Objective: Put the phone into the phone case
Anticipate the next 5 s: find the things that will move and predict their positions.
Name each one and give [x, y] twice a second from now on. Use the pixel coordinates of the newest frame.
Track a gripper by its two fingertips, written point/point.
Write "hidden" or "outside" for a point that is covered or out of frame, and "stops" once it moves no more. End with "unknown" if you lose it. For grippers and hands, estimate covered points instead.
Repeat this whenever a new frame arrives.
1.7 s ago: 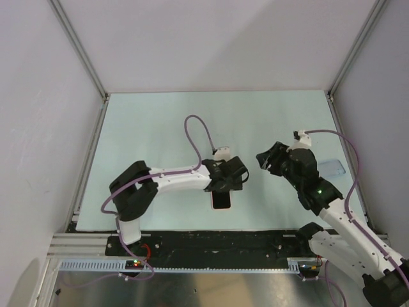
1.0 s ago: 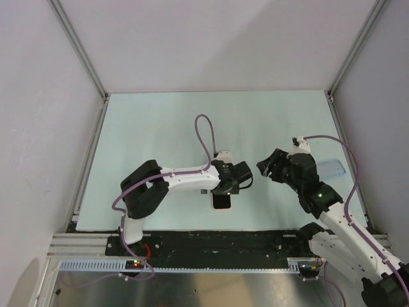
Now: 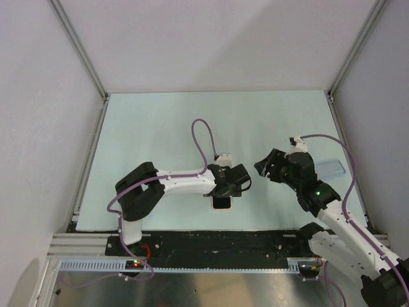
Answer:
phone in pink case: [221, 193] [220, 191] [211, 181] [195, 166] [190, 163] [189, 163] [189, 163] [189, 163] [189, 163] [189, 163] hidden
light blue phone case: [328, 169] [328, 169] [328, 169] [328, 169] [328, 169] [327, 170] [325, 170] [325, 170] [325, 170] [298, 171] [251, 170]
robot's left gripper: [212, 192]/[234, 192] [212, 193]/[230, 194] [200, 179]/[216, 179] [185, 165]/[202, 167] [177, 163]/[197, 164] [190, 162]/[212, 163] [194, 167]/[216, 170] [194, 168]/[216, 170] [195, 168]/[216, 170] [193, 169]/[214, 171] [189, 172]/[211, 172]
robot's right gripper: [256, 164]/[268, 168] [256, 164]/[268, 168] [255, 164]/[267, 168] [254, 164]/[267, 168] [270, 159]/[284, 168] [315, 169]/[322, 183] [334, 176]/[337, 188] [333, 169]/[336, 179] [334, 177]/[334, 177] [328, 173]/[328, 173] [258, 161]/[258, 161]

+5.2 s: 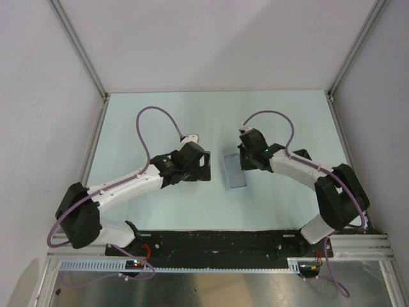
black phone: [293, 159] [293, 159] [293, 159] [293, 159] [293, 159] [293, 159] [290, 159] [283, 159] [276, 159] [259, 163] [243, 167]
light blue phone case: [235, 170] [233, 178] stops
robot's left gripper: [187, 174]/[209, 175] [187, 175]/[208, 175] [188, 174]/[210, 173] [188, 172]/[210, 171] [187, 172]/[208, 170] [186, 172]/[207, 171] [187, 172]/[208, 170] [186, 172]/[207, 171] [186, 176]/[207, 174] [188, 181]/[208, 179] [189, 183]/[210, 181]
robot's right gripper: [244, 165]/[244, 165] [236, 172]/[251, 168] [297, 144]/[309, 162] [302, 147]/[308, 166] [297, 143]/[304, 161] [295, 147]/[303, 164] [293, 150]/[301, 166] [289, 151]/[298, 165] [273, 154]/[287, 163] [250, 159]/[265, 164] [234, 164]/[249, 164]

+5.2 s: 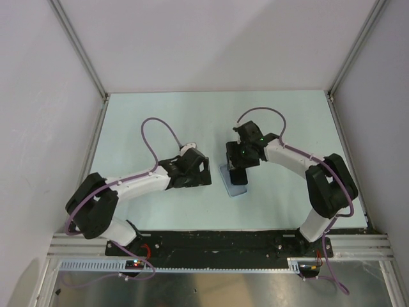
black phone: [237, 169] [235, 174] [234, 176] [233, 178] [234, 179] [234, 179] [235, 179] [235, 178] [235, 177] [234, 176] [229, 171]
light blue phone case: [233, 178] [233, 178] [233, 178] [233, 178] [234, 179] [234, 180] [235, 179] [235, 179] [235, 178] [234, 176] [229, 171]
robot's left gripper: [189, 183]/[209, 181] [186, 184]/[207, 180] [185, 185]/[206, 181] [185, 185]/[206, 181] [185, 185]/[206, 181] [195, 178]/[213, 175] [216, 187]/[227, 186] [230, 208]/[233, 208] [235, 203]/[237, 203] [233, 198]/[235, 198] [221, 189]/[222, 189]
robot's right gripper: [229, 168]/[244, 166] [227, 174]/[242, 169] [225, 177]/[240, 171] [226, 179]/[241, 173] [226, 180]/[243, 174] [238, 168]/[252, 167] [231, 153]/[241, 153] [228, 150]/[238, 151] [228, 154]/[236, 153] [229, 161]/[237, 160] [236, 170]/[243, 170]

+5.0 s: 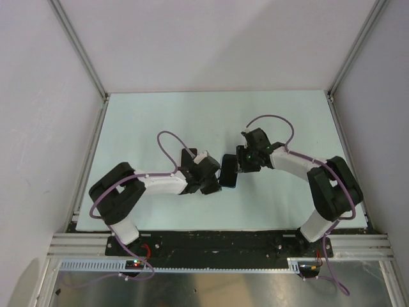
black phone: [229, 171] [229, 171] [229, 171] [228, 174] [228, 178] [225, 181] [222, 184] stops
light blue phone case: [229, 171] [229, 171] [229, 171] [228, 174] [228, 178] [225, 182] [222, 184] stops
robot's left gripper: [219, 189]/[220, 188] [212, 188]/[214, 187] [219, 192]/[221, 192] [216, 191]/[217, 190] [211, 191]/[213, 191] [206, 191]/[207, 191] [202, 187]/[206, 187] [199, 190]/[205, 189] [200, 190]/[207, 190] stops
robot's right gripper: [236, 171]/[244, 170] [236, 142]/[243, 143] [233, 149]/[238, 149] [233, 157]/[238, 157] [239, 163]/[243, 164] [240, 168]/[244, 169] [238, 173]/[248, 174] [235, 177]/[241, 177] [237, 178]/[239, 178] stops

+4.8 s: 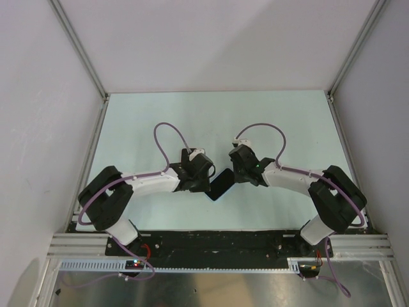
robot's left gripper: [203, 189]/[209, 188] [202, 188]/[209, 188] [201, 193]/[210, 192] [203, 195]/[211, 195] [203, 194]/[211, 193] [203, 193]/[212, 193] [203, 193]/[211, 192] [203, 192]/[211, 191] [203, 179]/[214, 179] [200, 189]/[210, 189] [206, 189]/[215, 189]

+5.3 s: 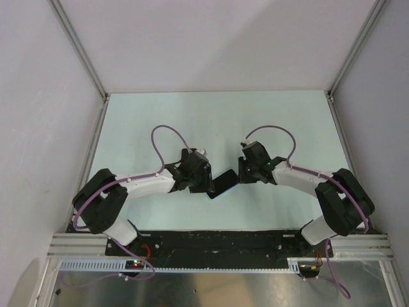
robot's left gripper: [205, 191]/[214, 190] [205, 191]/[214, 190] [205, 191]/[214, 191] [205, 191]/[213, 191] [205, 191]/[213, 190] [210, 195]/[218, 195] [218, 202]/[226, 203] [216, 200]/[224, 200] [215, 197]/[223, 196] [207, 175]/[215, 174] [200, 171]/[208, 170]
robot's right gripper: [239, 180]/[241, 180] [239, 179]/[240, 179] [239, 181]/[240, 180] [239, 181]/[240, 181] [236, 176]/[240, 175] [228, 163]/[231, 162] [225, 167]/[228, 167] [233, 173]/[236, 173] [242, 180]/[244, 180] [240, 184]/[243, 185] [242, 186]/[245, 186]

